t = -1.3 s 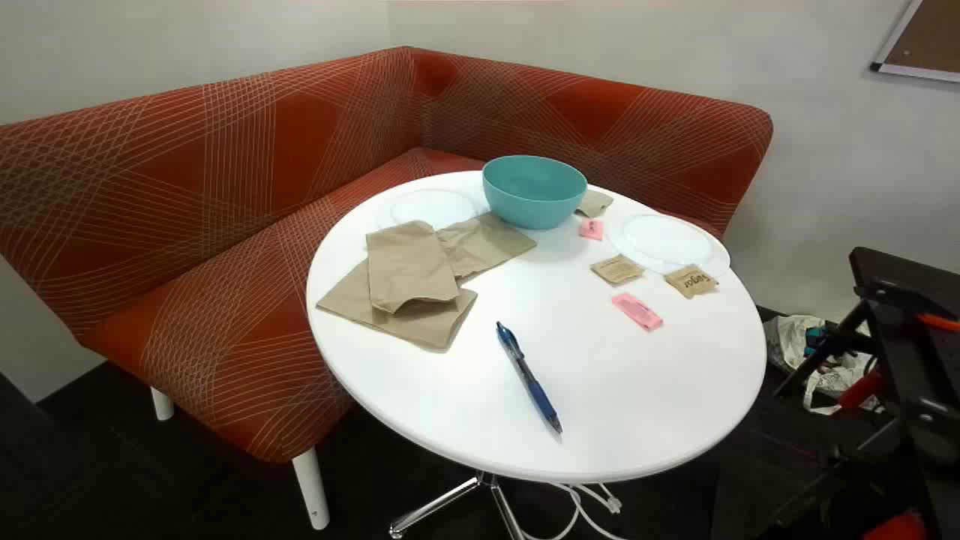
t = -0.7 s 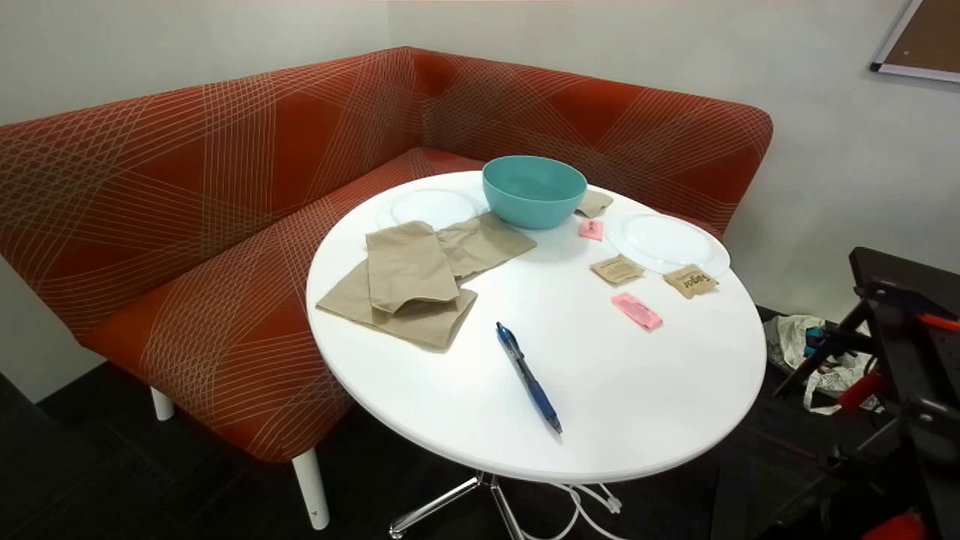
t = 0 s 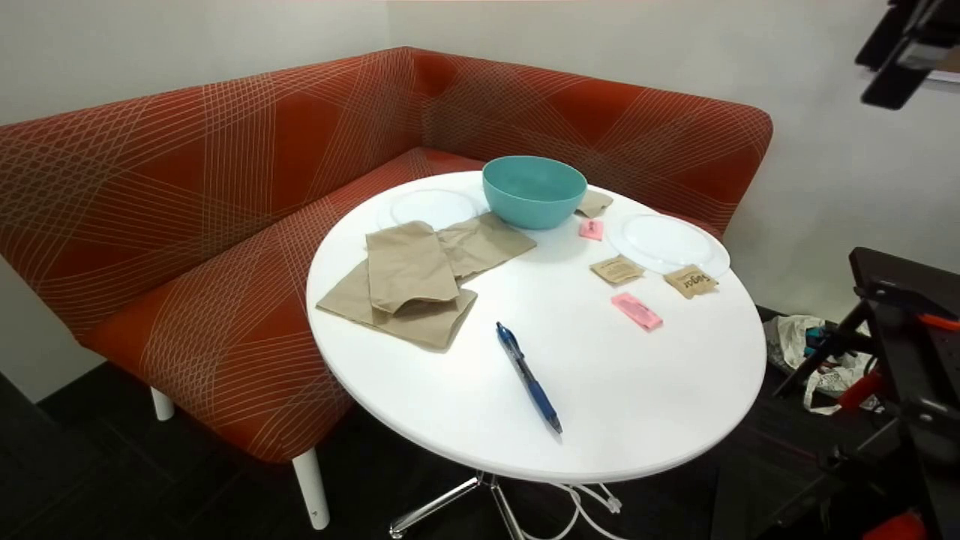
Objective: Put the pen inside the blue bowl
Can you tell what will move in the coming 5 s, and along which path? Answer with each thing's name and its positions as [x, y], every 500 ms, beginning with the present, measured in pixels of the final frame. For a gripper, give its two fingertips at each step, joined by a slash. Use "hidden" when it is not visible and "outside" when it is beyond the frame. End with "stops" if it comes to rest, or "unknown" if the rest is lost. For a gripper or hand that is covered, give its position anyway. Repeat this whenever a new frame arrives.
blue pen: [530, 376] [530, 376] [530, 376] [530, 376] [530, 376] [530, 376] [529, 376] [523, 376] [511, 298] [528, 207] [551, 145]
gripper: [864, 64]/[875, 100] [724, 166]/[683, 208] [611, 250]/[541, 284] [559, 308]/[483, 337] [551, 329]/[477, 357] [550, 340]/[479, 369] [531, 352]/[492, 368] [514, 356]/[504, 361] [504, 293]/[493, 295] [525, 179]/[514, 179] [554, 134]/[545, 135]

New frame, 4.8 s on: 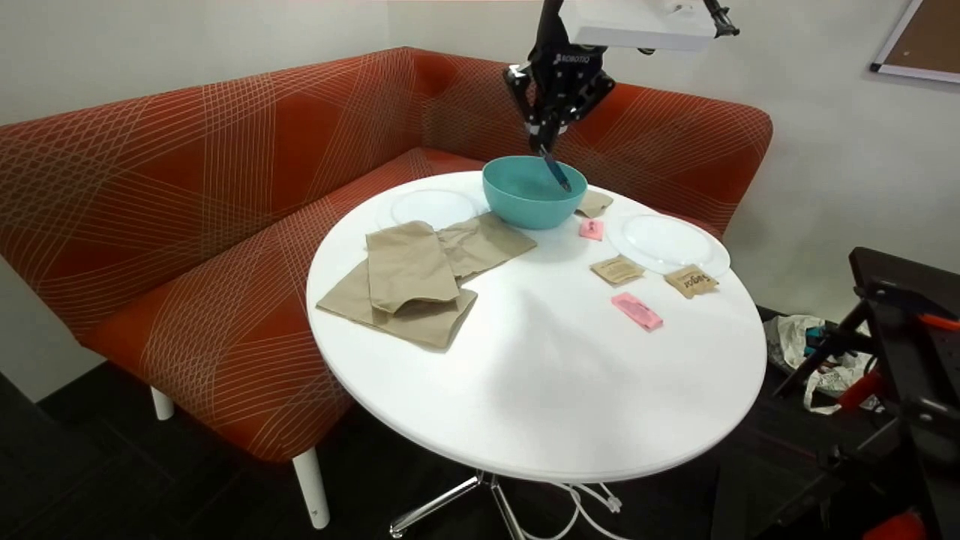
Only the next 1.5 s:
blue pen: [545, 154] [558, 135] [543, 150] [533, 189]
gripper: [544, 147]/[534, 147] [557, 126]/[549, 127] [541, 140]/[533, 141] [538, 141]/[503, 145]

